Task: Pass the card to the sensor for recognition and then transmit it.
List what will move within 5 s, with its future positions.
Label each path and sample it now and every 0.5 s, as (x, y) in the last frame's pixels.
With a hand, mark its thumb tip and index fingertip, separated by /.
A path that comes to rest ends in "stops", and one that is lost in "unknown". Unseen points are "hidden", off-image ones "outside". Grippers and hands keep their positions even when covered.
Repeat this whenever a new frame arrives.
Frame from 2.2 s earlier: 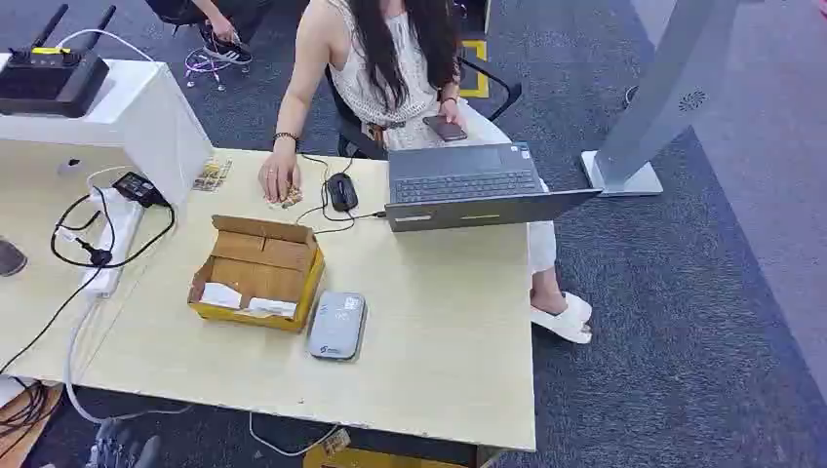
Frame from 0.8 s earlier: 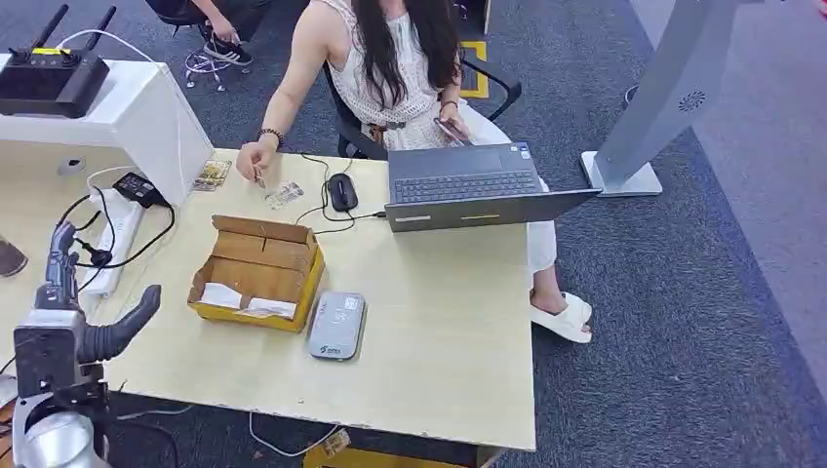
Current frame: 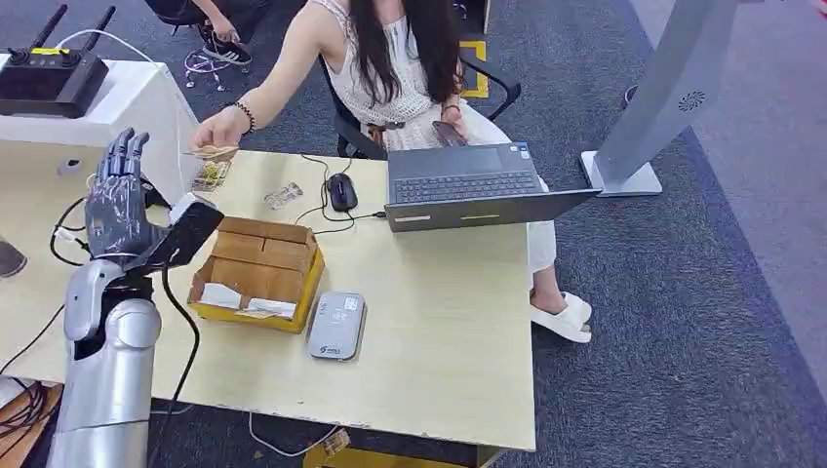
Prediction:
yellow printed card: (211, 153) (185, 165) (186, 168) (181, 150) (180, 147) (227, 178) hidden hidden hidden hidden (277, 150)
five-fingered robot hand: (185, 215)/(143, 133) (193, 178)/(163, 92) (184, 185)/(167, 91) (184, 159)/(180, 127) (179, 151)/(176, 131) (225, 182)/(227, 166) (295, 228)/(299, 213) (333, 273)/(338, 258) (326, 261)/(329, 245) (304, 214)/(307, 197) (282, 167)/(285, 149)
human hand on the left: (215, 146)/(196, 150) (184, 158)/(167, 160) (172, 149)/(158, 150) (176, 133)/(163, 134) (232, 105)/(219, 103) (366, 120)/(364, 130) (425, 131)/(427, 147) stops

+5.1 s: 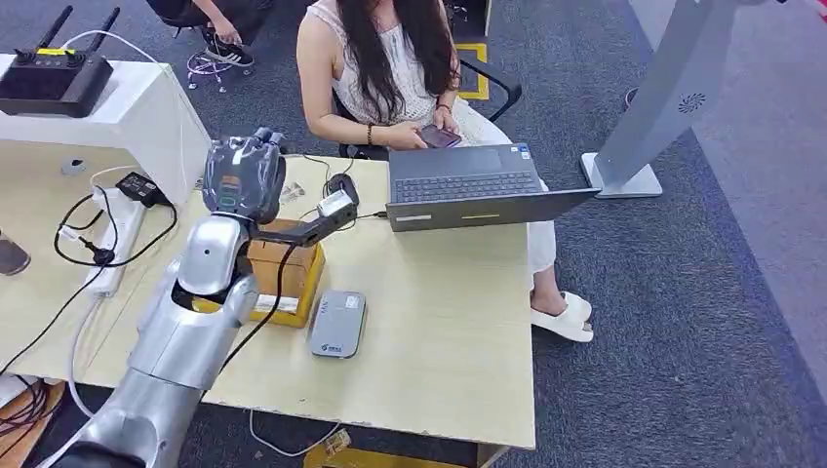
yellow printed card: (277, 150) (252, 136) (237, 136) (273, 158) (289, 185) (286, 197) stops
five-fingered robot hand: (278, 158)/(280, 140) (250, 143)/(247, 121) (235, 145)/(232, 122) (239, 167)/(232, 105) (280, 245)/(274, 166) (285, 312)/(283, 238) (268, 333)/(268, 262) (261, 328)/(261, 272) (255, 319)/(257, 285) (250, 313)/(253, 293) (247, 312)/(250, 291)
human hand on the left: (421, 128)/(426, 145) (372, 107)/(385, 133) (280, 120)/(283, 135) (269, 150)/(260, 156) (292, 146)/(283, 157) (351, 146)/(343, 156) (385, 148)/(379, 158) stops

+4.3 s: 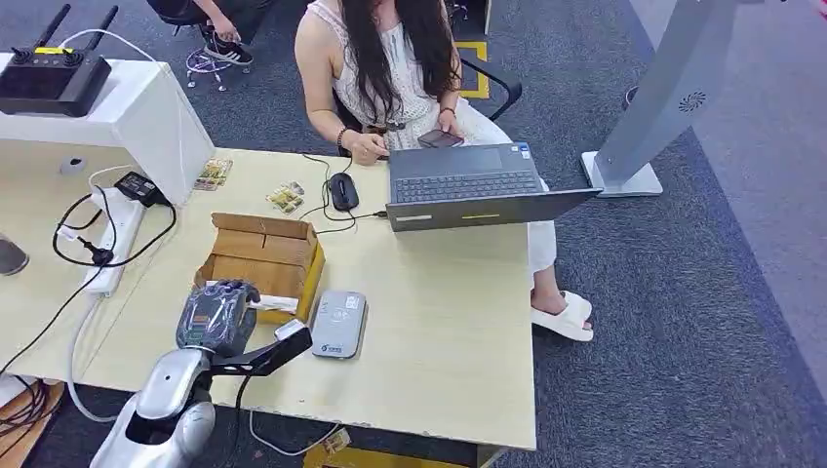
yellow printed card: (284, 198) (284, 198) (284, 198) (284, 198) (284, 198) (287, 199) (270, 223) (247, 265) (255, 310) (246, 318) hidden
yellow printed card: (256, 309) (256, 311) (257, 314) (265, 308) stops
yellow cardboard box: (257, 271) (255, 280) (254, 288) stops
five-fingered robot hand: (251, 314)/(255, 293) (248, 312)/(251, 292) (246, 311)/(247, 290) (229, 253)/(230, 234) (236, 243)/(225, 190) (254, 287)/(240, 215) (256, 318)/(246, 242) (252, 332)/(246, 256) (252, 337)/(246, 262) (253, 340)/(247, 265) (256, 345)/(252, 270)
human hand on the left: (386, 150)/(380, 158) (386, 150)/(380, 158) (386, 150)/(380, 159) (374, 145)/(366, 154) (297, 138)/(290, 145) (280, 169)/(270, 177) (269, 214)/(253, 221) (246, 258)/(228, 261) (254, 304)/(240, 307) (260, 327)/(245, 329) (244, 340)/(234, 346)
human hand on the right: (445, 129)/(457, 138) (443, 128)/(458, 138) (441, 127)/(459, 137) (450, 136)/(461, 143) (455, 139)/(465, 145) (456, 140)/(467, 145) (454, 142)/(465, 146) (451, 145)/(463, 147) outside outside outside

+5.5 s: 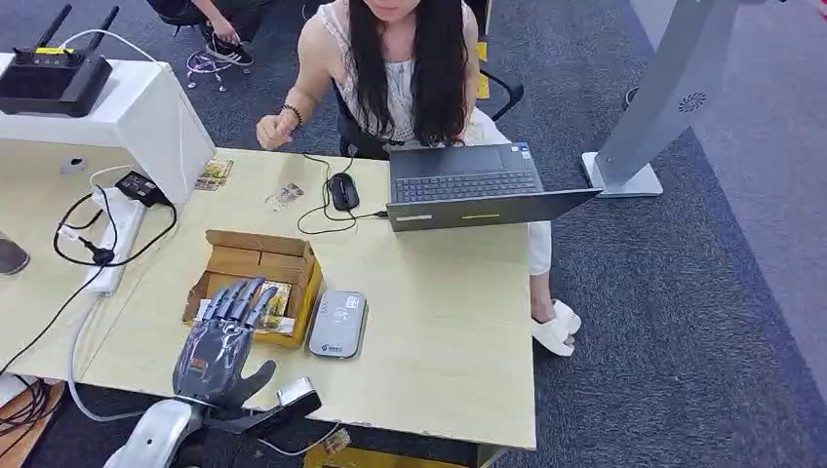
yellow printed card: (216, 312) (216, 312) (216, 312) hidden hidden hidden hidden hidden hidden (237, 176) (268, 186)
yellow printed card: (271, 305) (271, 305) (271, 305) (263, 322) (257, 335) stops
yellow cardboard box: (252, 291) (252, 291) (252, 291) (247, 307) (243, 319) stops
five-fingered robot hand: (270, 365)/(273, 288) (265, 363)/(265, 291) (260, 366)/(260, 293) (255, 353)/(257, 311) (252, 342)/(254, 324) (250, 338)/(253, 319) (245, 316)/(248, 295) (235, 265)/(228, 224) (224, 215)/(207, 153) (220, 221)/(183, 141) (141, 340)/(103, 282)
human hand on the left: (280, 133)/(269, 145) (284, 158)/(275, 167) (283, 158)/(274, 167) (282, 158)/(272, 167) (280, 159)/(271, 168) (277, 155)/(268, 164) (262, 142)/(251, 148) (245, 150)/(236, 156) (228, 157)/(220, 164) (239, 171)/(232, 176) (308, 144)/(300, 150)

